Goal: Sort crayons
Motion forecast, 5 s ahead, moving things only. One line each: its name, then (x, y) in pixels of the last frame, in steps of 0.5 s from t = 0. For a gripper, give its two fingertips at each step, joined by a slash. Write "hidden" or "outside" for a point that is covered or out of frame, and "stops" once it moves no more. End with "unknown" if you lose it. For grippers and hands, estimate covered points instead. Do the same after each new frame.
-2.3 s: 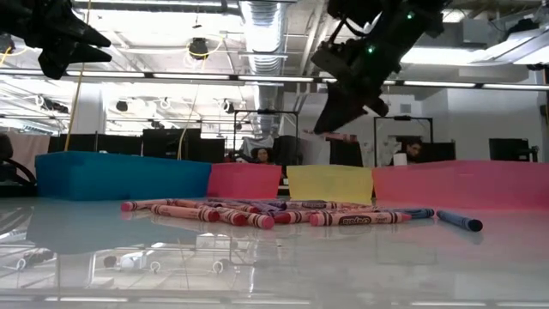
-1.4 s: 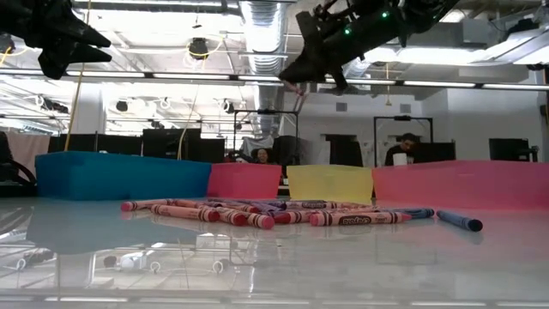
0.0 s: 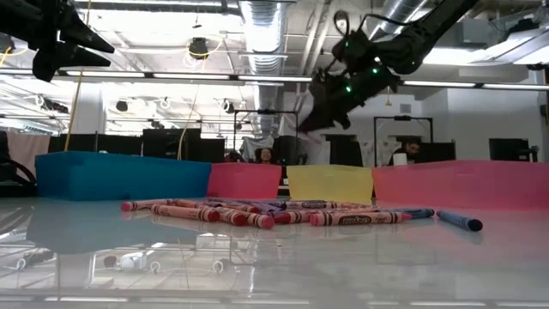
robot's right gripper: (297, 127)/(297, 127) (322, 153)/(322, 153) (325, 156)/(325, 156) (317, 150)/(318, 151) (280, 134)/(281, 136) (246, 150)/(248, 153) (257, 173)/(259, 174) (258, 204)/(261, 204) (243, 178)/(246, 178) (249, 187)/(252, 187) (255, 192)/(258, 192)

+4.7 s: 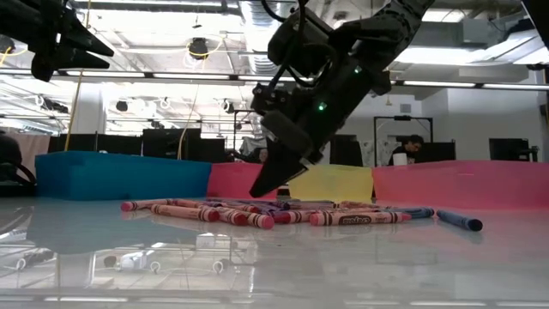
purple crayon: (265, 204) (265, 204) (265, 204) (265, 204) (265, 204) (271, 203) (277, 203) (255, 167) (233, 130) (237, 153) hidden
purple crayon: (281, 202) (281, 202) (281, 202) (281, 202) (281, 202) (296, 201) stops
robot's right gripper: (256, 193)/(259, 193) (255, 192)/(258, 192) (253, 203)/(256, 203) (237, 188)/(241, 188) (248, 199)/(251, 199) (258, 201)/(262, 201) (280, 215)/(281, 215) (223, 144)/(223, 144) (232, 126)/(232, 126) (234, 158)/(234, 158) (233, 149)/(239, 149)

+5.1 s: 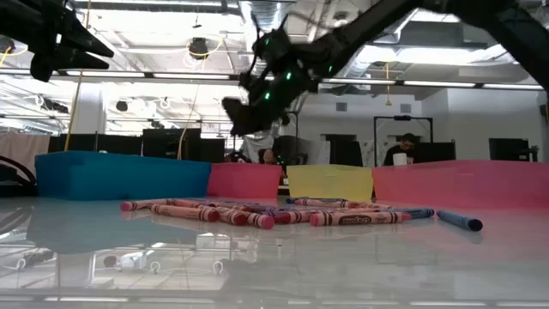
robot's right gripper: (234, 139)/(239, 139) (272, 111)/(274, 112) (302, 185)/(302, 182) (303, 190)/(304, 186) (304, 197)/(304, 192) (222, 154)/(226, 153) (208, 150)/(215, 149) (205, 162)/(212, 162) (202, 158)/(209, 158) (199, 189)/(207, 187) (204, 199)/(211, 196)

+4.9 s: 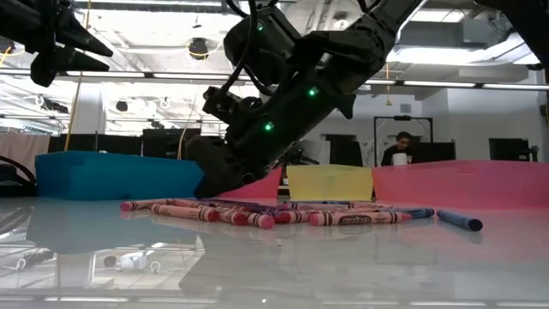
purple crayon: (233, 203) (233, 203) (232, 203) (215, 165) (230, 135) hidden hidden hidden hidden hidden hidden
purple crayon: (297, 203) (297, 203) (305, 201) (313, 201) stops
pink crayon: (319, 206) (324, 206) (335, 205) stops
robot's right gripper: (203, 198)/(210, 196) (212, 209)/(219, 207) (219, 215)/(224, 214) (206, 172)/(206, 172) (221, 127)/(222, 127) (242, 146)/(243, 147) (235, 133)/(243, 135) (276, 124)/(276, 128) (326, 184)/(321, 185) (331, 195)/(325, 194) (320, 198)/(314, 196)

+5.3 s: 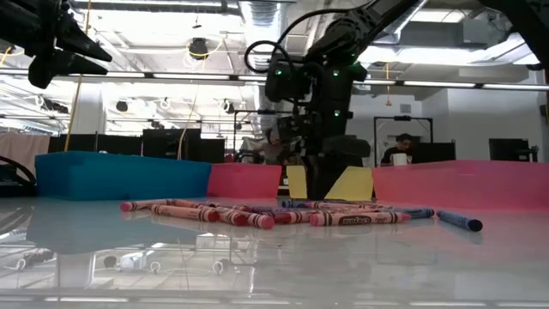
purple crayon: (312, 202) (278, 177) (243, 152) (228, 126) (231, 116) (235, 117) (234, 114) (232, 128) (231, 147) hidden hidden
robot's left gripper: (108, 70)/(112, 59) (108, 70)/(112, 59) (108, 70)/(112, 59) (108, 70)/(112, 59) (108, 70)/(112, 59) (108, 70)/(112, 59) (108, 70)/(112, 59) (108, 70)/(112, 59) (108, 70)/(112, 60) (108, 70)/(112, 59) (117, 30)/(114, 14)
robot's right gripper: (320, 211)/(314, 208) (312, 214)/(312, 214) (249, 171)/(249, 171) (223, 117)/(224, 117) (229, 113)/(229, 113) (235, 115)/(235, 115) (231, 109)/(231, 109) (227, 121)/(227, 121) (235, 146)/(236, 146) (231, 119)/(237, 120) outside

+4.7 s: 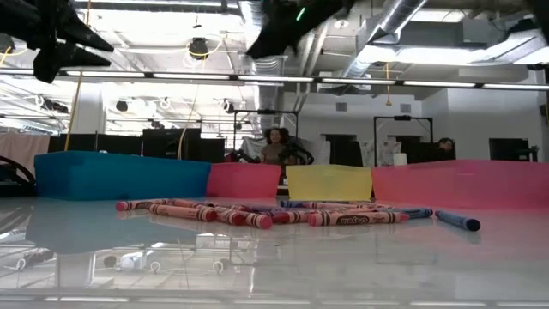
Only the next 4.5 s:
purple crayon: (268, 209) (268, 209) (268, 209) (268, 209) (268, 209) (268, 209) (268, 209) (274, 209) (281, 209) (287, 171)
robot's left gripper: (110, 64)/(114, 53) outside (112, 9)/outside (114, 19)/(108, 2) (114, 35)/(111, 20) (113, 43)/(110, 28) (113, 46)/(110, 31) (113, 46)/(110, 31) (113, 47)/(111, 33) (112, 54)/(111, 40)
robot's right gripper: (244, 68)/(249, 71) outside outside (309, 12)/(307, 25) (250, 96)/(253, 101) (254, 163)/(260, 164) (264, 185)/(270, 184) (268, 208)/(275, 205) (289, 218)/(291, 216) (278, 180)/(278, 180)

